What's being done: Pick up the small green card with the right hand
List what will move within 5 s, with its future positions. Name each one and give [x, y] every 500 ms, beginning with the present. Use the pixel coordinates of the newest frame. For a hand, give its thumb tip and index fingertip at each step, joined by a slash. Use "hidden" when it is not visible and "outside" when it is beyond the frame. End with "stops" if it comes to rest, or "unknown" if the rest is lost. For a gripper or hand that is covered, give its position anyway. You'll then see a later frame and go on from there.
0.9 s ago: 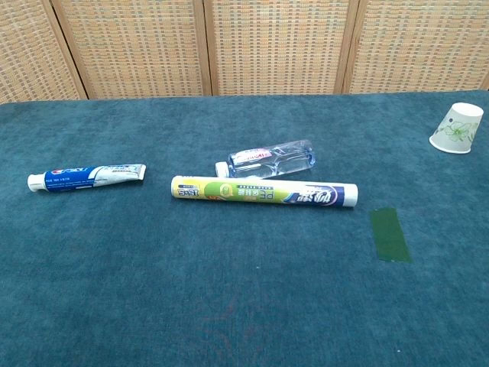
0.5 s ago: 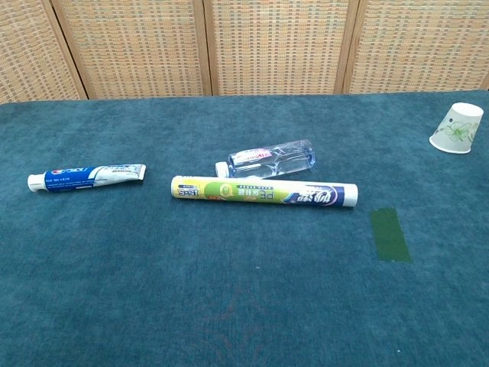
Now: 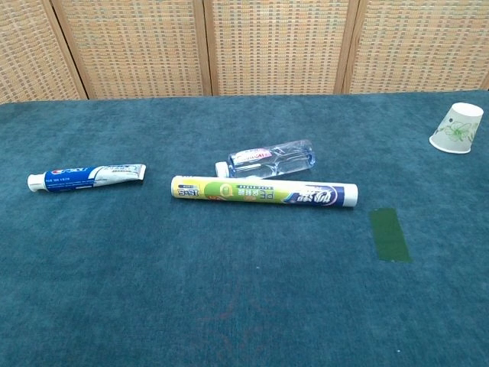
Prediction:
right robot hand: outside outside [484, 248]/[442, 138] [446, 244]/[413, 147] [412, 256]/[386, 170] [407, 260]/[385, 174] [399, 261]/[381, 178] [392, 263]/[376, 183] [391, 265]/[377, 188] [389, 252]/[380, 180] [395, 248]/[400, 220]

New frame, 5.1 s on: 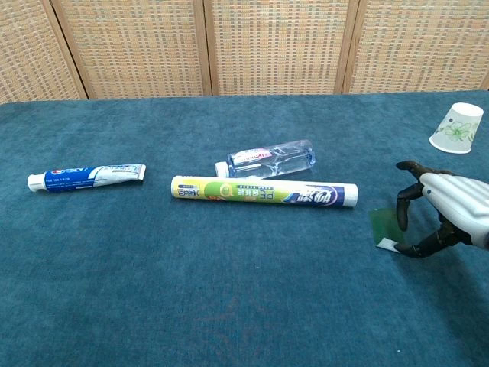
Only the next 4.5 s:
small green card: [388, 230] [389, 232] [389, 232] [389, 232] [389, 231] [387, 225] [385, 208] [402, 169] [461, 128] hidden
right robot hand: [396, 247]/[403, 229] [397, 258]/[403, 240] [394, 256]/[400, 245] [391, 253]/[395, 247] [388, 255]/[392, 251] [382, 238]/[385, 233] [378, 197]/[381, 192] [399, 148]/[402, 142] [456, 102]/[459, 96] outside

